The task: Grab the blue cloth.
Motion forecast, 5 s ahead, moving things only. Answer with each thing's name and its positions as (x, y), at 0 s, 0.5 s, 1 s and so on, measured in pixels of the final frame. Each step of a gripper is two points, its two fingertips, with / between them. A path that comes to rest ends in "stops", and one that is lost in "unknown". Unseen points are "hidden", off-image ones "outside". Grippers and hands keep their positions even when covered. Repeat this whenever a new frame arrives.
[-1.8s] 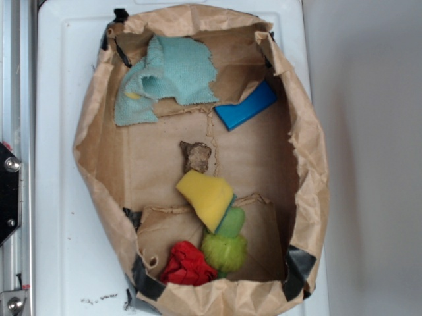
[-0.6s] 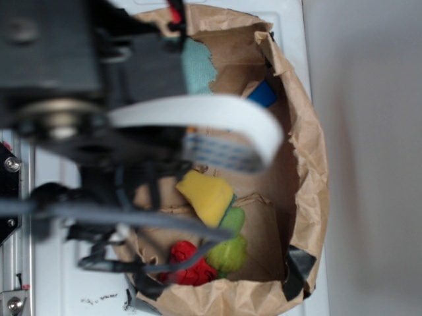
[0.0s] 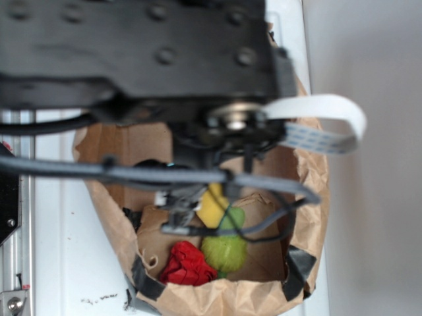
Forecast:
black robot gripper: (188, 196)/(188, 69) (171, 185)/(171, 64) (154, 174)/(154, 60) (152, 162)/(153, 57) (212, 149)/(218, 59) (199, 163)/(209, 75) (179, 167)/(189, 74) (168, 168)/(178, 75) (162, 170)/(173, 82) (163, 171)/(174, 83) (174, 169)/(183, 78)

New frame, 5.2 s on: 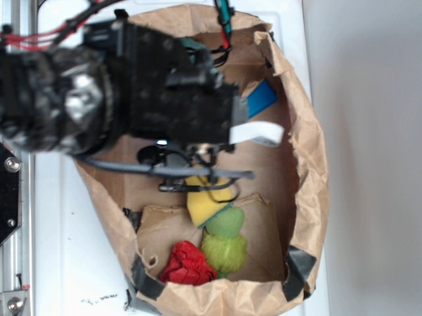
yellow and green sponge: (208, 196) (216, 192) (208, 194) (192, 198) (193, 205) (226, 169) (223, 181) stops
brown rock: hidden (191, 156) (180, 153) (144, 163) (128, 172) (125, 170) (125, 165) hidden hidden hidden (142, 172)
black robot gripper: (178, 169)/(186, 76) (213, 159)/(219, 70) (207, 147)/(218, 66) (172, 156)/(187, 74) (157, 166)/(173, 78) (141, 167)/(163, 78) (145, 161)/(170, 79) (146, 163)/(168, 84) (149, 158)/(166, 92) (150, 156)/(165, 95) (146, 161)/(162, 92)

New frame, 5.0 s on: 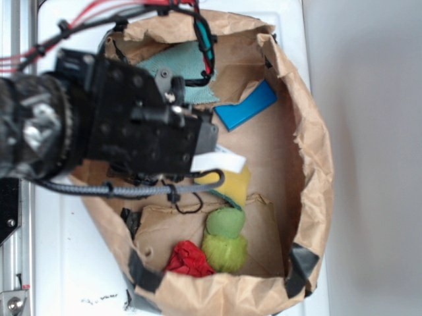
brown rock: (142, 172) (148, 175) (155, 178) stops
black robot gripper: (146, 161)/(162, 92) (158, 154)/(167, 81) (170, 146)/(173, 70) (179, 146)/(169, 67) (186, 150)/(158, 69) (185, 150)/(146, 75) (190, 142)/(146, 69) (195, 134)/(152, 65) (191, 130)/(150, 63) (180, 138)/(146, 69) (172, 139)/(145, 78)

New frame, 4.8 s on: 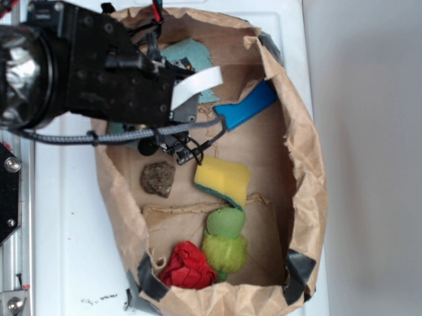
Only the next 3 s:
light blue cloth: (163, 88) (162, 90) (162, 91) (158, 93) (142, 95) (125, 98) (133, 136)
black robot gripper: (174, 142)/(144, 74) (169, 135)/(148, 83) (165, 128)/(151, 92) (162, 124)/(152, 98) (156, 126)/(146, 100) (150, 128)/(141, 102) (159, 163)/(153, 135)

